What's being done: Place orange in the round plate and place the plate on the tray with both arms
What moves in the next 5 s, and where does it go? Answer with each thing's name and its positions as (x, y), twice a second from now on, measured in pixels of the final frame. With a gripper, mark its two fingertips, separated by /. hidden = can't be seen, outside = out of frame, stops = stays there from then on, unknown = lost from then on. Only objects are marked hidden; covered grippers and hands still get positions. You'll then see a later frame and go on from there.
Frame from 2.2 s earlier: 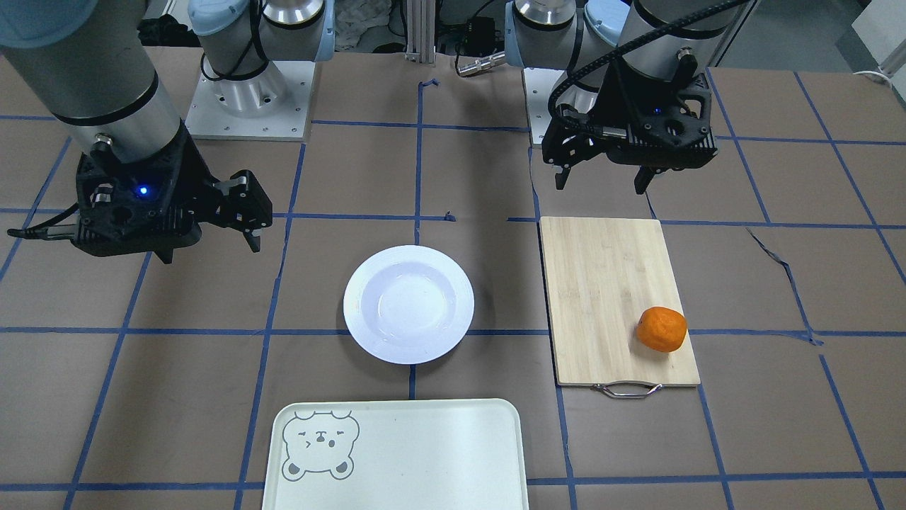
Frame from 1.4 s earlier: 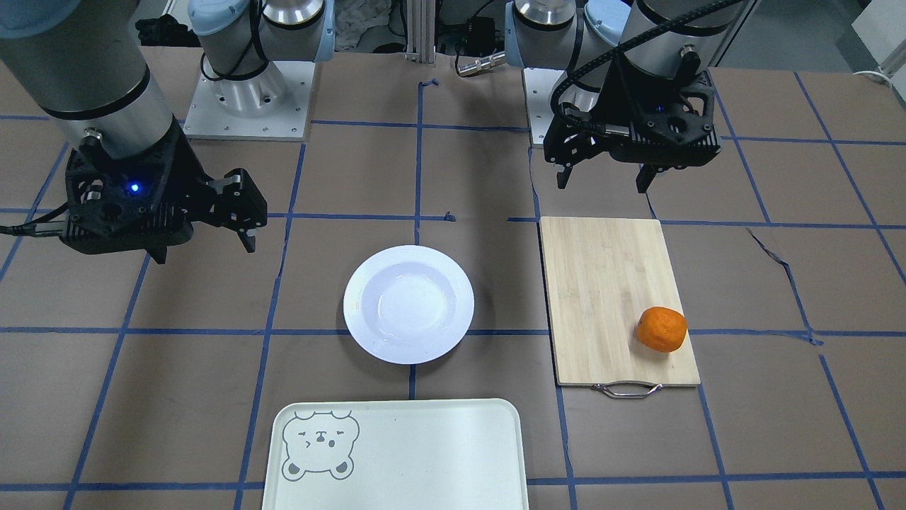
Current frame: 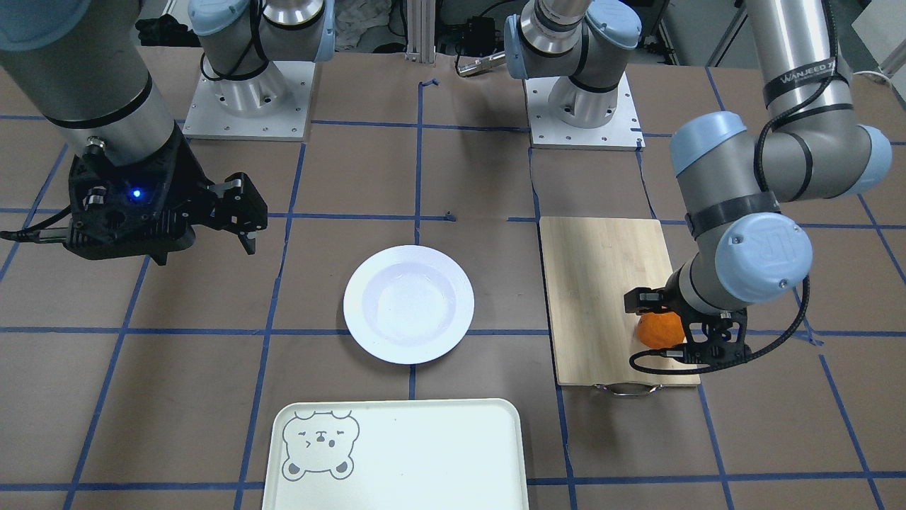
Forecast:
orange: (661, 329) (659, 331) (619, 326) (575, 319) (531, 313) (471, 302) (418, 292) stops
robot's left gripper: (696, 305)/(638, 307) (695, 325)/(641, 318) (680, 324)/(639, 315) (655, 325)/(615, 318) (567, 305)/(526, 304) (469, 285)/(430, 292) (434, 278)/(398, 286) (446, 283)/(396, 294) (531, 270)/(472, 273) (602, 234)/(535, 229) (625, 219)/(555, 216)
robot's right gripper: (252, 249)/(172, 258) (253, 250)/(174, 259) (255, 250)/(176, 259) (251, 248)/(171, 256) (252, 248)/(173, 257) (252, 252)/(174, 260) (253, 253)/(175, 262) (275, 258)/(205, 267) (339, 270)/(287, 281) (370, 281)/(329, 291) (384, 291)/(345, 295)

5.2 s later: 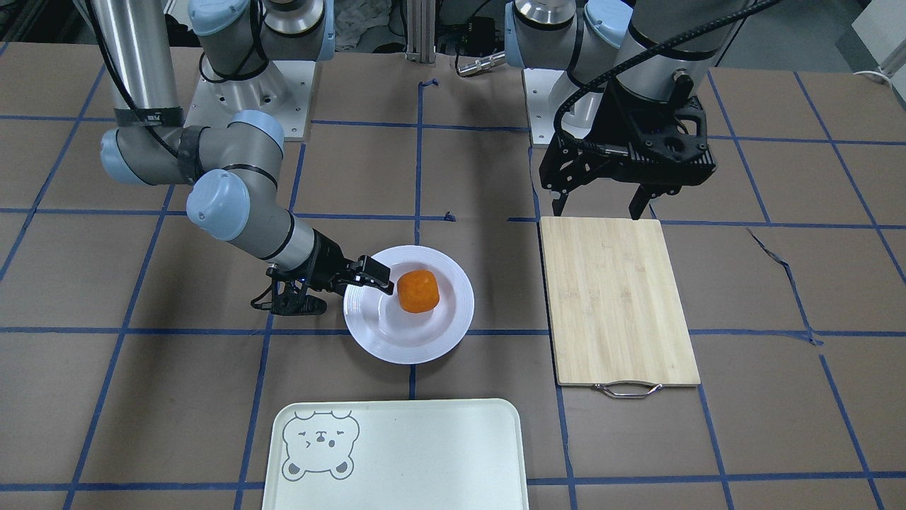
orange: (418, 292) (418, 292) (418, 292) (417, 292) (417, 293) (417, 301) (417, 356) (416, 409) (413, 455) (411, 485) (410, 487)
round white plate: (409, 303) (409, 303) (409, 303) (409, 304) (407, 307) (405, 318) (400, 380) (396, 432) (396, 461) (396, 481) (395, 483)
robot's right gripper: (390, 290)/(352, 293) (396, 292)/(357, 293) (394, 295)/(358, 294) (389, 297)/(356, 296) (375, 300)/(366, 299) (371, 309)/(368, 309) (363, 343)/(360, 343) (357, 436)/(354, 436) (356, 476)/(353, 475) (345, 488)/(321, 480) (304, 484)/(246, 473)

